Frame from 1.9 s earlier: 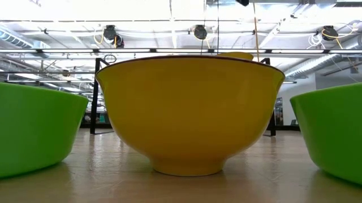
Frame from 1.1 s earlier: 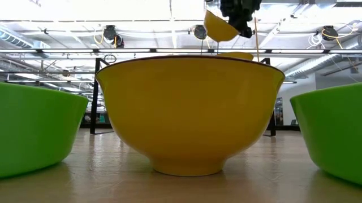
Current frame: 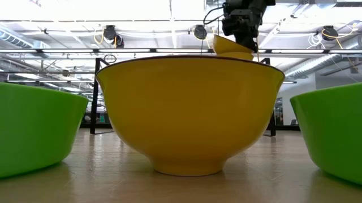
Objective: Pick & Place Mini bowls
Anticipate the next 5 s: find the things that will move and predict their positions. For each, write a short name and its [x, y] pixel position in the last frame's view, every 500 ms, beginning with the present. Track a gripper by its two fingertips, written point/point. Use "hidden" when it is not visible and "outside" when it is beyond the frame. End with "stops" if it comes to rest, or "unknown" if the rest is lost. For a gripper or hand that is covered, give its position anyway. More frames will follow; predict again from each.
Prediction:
robot's right gripper: [238, 54]/[238, 54] [240, 56]/[240, 56] [240, 57]/[240, 57] [241, 62]/[241, 62] [240, 62]/[240, 63] [239, 61]/[241, 64] [232, 52]/[234, 56] [234, 22]/[233, 24] [238, 28]/[238, 28] [249, 30]/[249, 30] [249, 37]/[249, 37]

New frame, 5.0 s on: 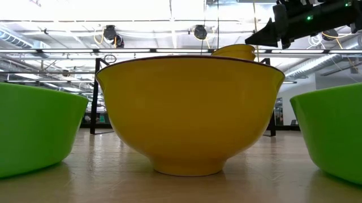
robot's right gripper: [249, 37]/[249, 37] [249, 28]/[249, 28] [252, 41]/[252, 41] [252, 43]/[252, 43] [247, 24]/[247, 24] outside outside outside [325, 15]/[325, 15] [355, 6]/[355, 6] outside

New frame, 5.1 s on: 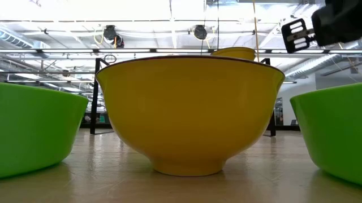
yellow mini bowl with floral interior: [189, 112] [189, 112] [189, 112] [189, 112] [189, 112] [189, 112] [196, 111] [200, 111] [200, 111] [196, 110] [148, 95]
green plastic bowl: [27, 129] [27, 129] [27, 129] [27, 129] [27, 129] [27, 129] [27, 129] [27, 129] [27, 129] [27, 129] [14, 127]
robot's left gripper: outside outside outside outside outside [131, 56]/[137, 34] [106, 117]/[110, 84] [134, 105]/[142, 66] [134, 110]/[142, 77] [136, 113]/[147, 82] [114, 149]/[128, 130]
robot's right gripper: [334, 12]/[334, 12] [342, 24]/[342, 24] [341, 22]/[341, 22] [341, 22]/[341, 22] [342, 24]/[342, 24] stops

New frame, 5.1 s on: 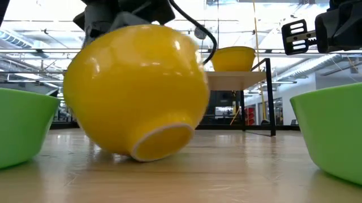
yellow mini bowl with floral interior: [136, 92] [129, 100] [123, 107] [120, 104] [117, 97] [154, 106] [176, 0] [166, 12] [160, 19] [161, 19] [165, 19]
robot's left gripper: [113, 147]/[129, 130] [126, 140]/[139, 118] [126, 136]/[126, 107] [138, 136]/[129, 114] [136, 130]/[133, 121] [175, 108]/[174, 105] outside outside [155, 2]/[155, 2] outside outside
robot's right gripper: [342, 27]/[342, 27] [342, 28]/[342, 28] [342, 28]/[342, 28] [342, 28]/[342, 28] [342, 28]/[342, 28] [342, 28]/[342, 28] [335, 31]/[335, 31] [305, 35]/[305, 35] [228, 38]/[228, 38] [191, 5]/[198, 12] [179, 20]/[186, 24]

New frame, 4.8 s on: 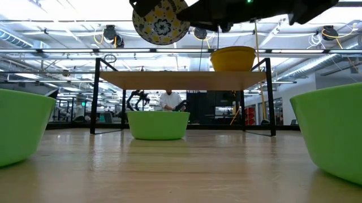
yellow mini bowl with floral interior: [161, 19] [170, 19] [181, 28] hidden [206, 0] [215, 16] [223, 21] hidden hidden [235, 3] [236, 16]
robot's right gripper: [178, 14]/[186, 20] [182, 23]/[185, 25] [188, 28]/[188, 28] outside outside [220, 20]/[220, 20] [223, 29]/[223, 29] outside outside [231, 2]/[231, 2] [233, 30]/[233, 31]

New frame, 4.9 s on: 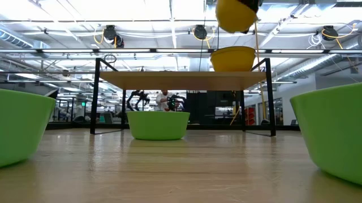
yellow mini bowl with floral interior: [236, 14] [235, 28] [235, 43] [234, 54] stops
robot's right gripper: [233, 24]/[233, 24] [237, 46]/[236, 46] [235, 54]/[235, 54] [235, 53]/[235, 56] [226, 51]/[227, 55] [221, 38]/[222, 42] [232, 15]/[232, 16] [233, 30]/[233, 30] [235, 42]/[235, 42] [237, 15]/[237, 16] [233, 36]/[233, 36]

